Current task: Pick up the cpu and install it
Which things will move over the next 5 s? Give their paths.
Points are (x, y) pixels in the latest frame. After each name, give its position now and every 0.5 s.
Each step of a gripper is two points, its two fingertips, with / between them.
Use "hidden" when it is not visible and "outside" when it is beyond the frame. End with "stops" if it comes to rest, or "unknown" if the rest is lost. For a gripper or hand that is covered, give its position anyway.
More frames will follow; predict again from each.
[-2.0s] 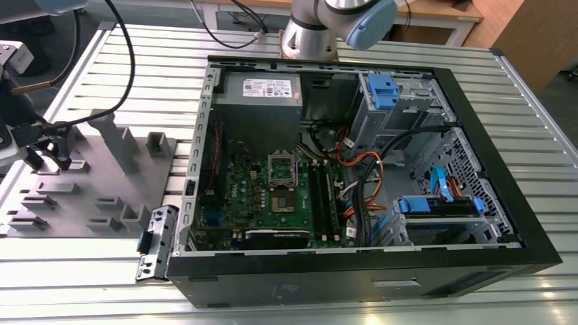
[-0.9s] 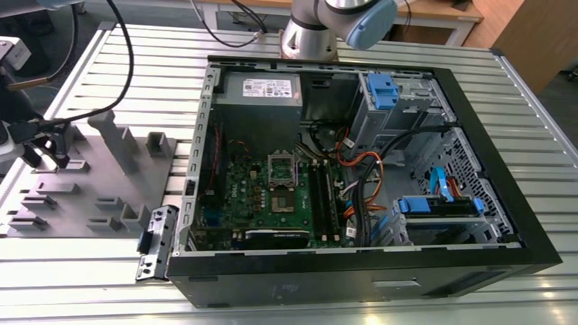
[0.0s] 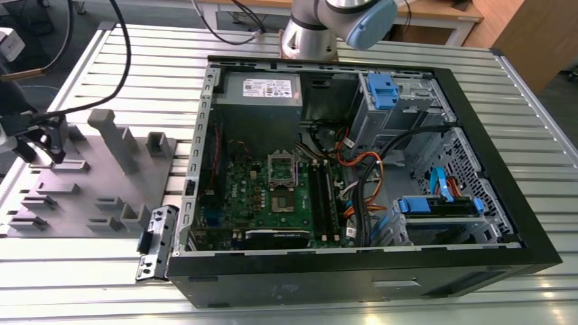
square silver CPU chip: (42, 162) (39, 159) (36, 156) (33, 153) (30, 149) (26, 146) (20, 140) (15, 135) (10, 130) (8, 128) (7, 127)
gripper: (65, 168)/(40, 168) (62, 165)/(37, 165) (60, 162)/(34, 162) (57, 159)/(31, 159) (54, 156)/(28, 156) (51, 153)/(24, 153) (46, 148)/(19, 148) (40, 142)/(13, 142) (36, 138)/(7, 137) stops

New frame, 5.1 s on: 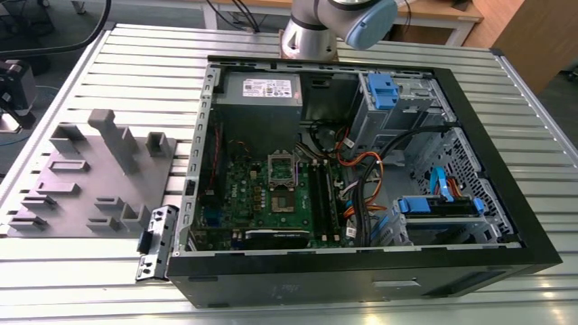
square silver CPU chip: (6, 126) (5, 125) (4, 124) (4, 124) (3, 123) (2, 121) (1, 120) stops
gripper: (33, 135)/(4, 134) (31, 133)/(2, 133) (31, 132)/(1, 132) (30, 132)/(1, 132) (29, 131)/outside (27, 129)/outside (26, 128)/outside (26, 127)/outside (23, 124)/outside stops

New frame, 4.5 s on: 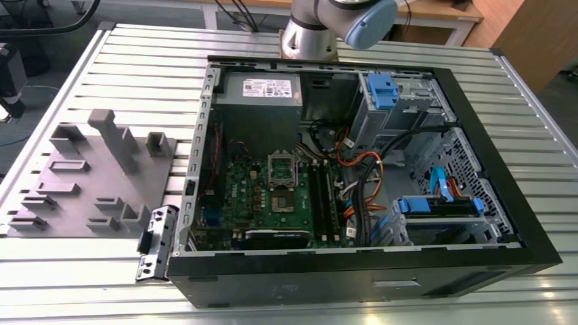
gripper: (23, 124)/outside (22, 124)/outside (19, 121)/outside (14, 115)/outside (4, 105)/outside (1, 102)/outside (1, 102)/outside (5, 102)/outside (9, 102)/outside stops

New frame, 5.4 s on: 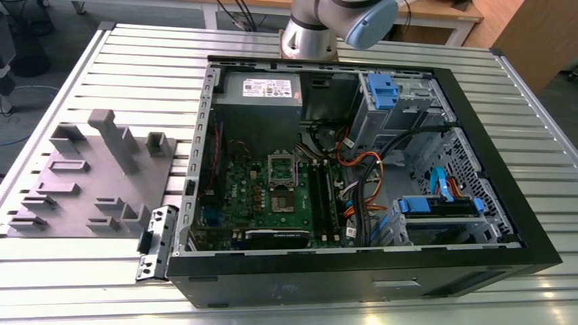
square silver CPU chip: hidden hidden (0, 94) (1, 94) (3, 94) (5, 94) (7, 94) (15, 94) (18, 94) stops
gripper: (11, 102)/outside (14, 102)/outside (22, 102)/outside (27, 102)/outside (29, 102)/outside (29, 102)/outside (31, 102)/outside (35, 102)/(2, 101) (46, 103)/(14, 102) stops

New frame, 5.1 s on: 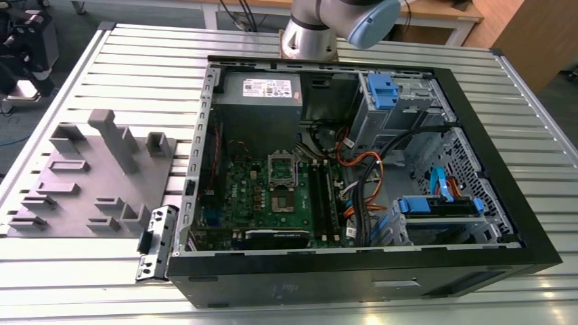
square silver CPU chip: (23, 94) (27, 94) (31, 94) (38, 94) (45, 95) (51, 95) (57, 95) (64, 95) (70, 96) (76, 96) (80, 96)
gripper: (50, 103)/(17, 102) (53, 103)/(21, 102) (57, 103)/(25, 102) (63, 103)/(30, 102) (71, 103)/(39, 102) (77, 103)/(45, 102) (82, 103)/(51, 102) (88, 103)/(56, 102) (94, 103)/(62, 102) (99, 103)/(68, 102) (104, 103)/(73, 102)

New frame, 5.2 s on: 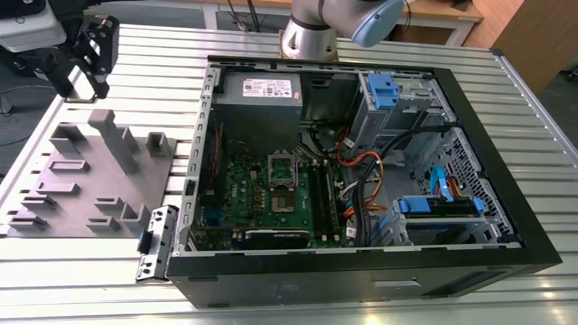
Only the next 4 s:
square silver CPU chip: (81, 96) (82, 96) (83, 96) (84, 96) (87, 96) (89, 97) (91, 97) (94, 97) (97, 97)
gripper: (104, 103)/(73, 102) (106, 103)/(74, 102) (106, 103)/(75, 102) (107, 103)/(76, 102) (110, 103)/(79, 102) (112, 103)/(80, 102) (113, 103)/(82, 102) (116, 103)/(85, 102) (120, 103)/(89, 103)

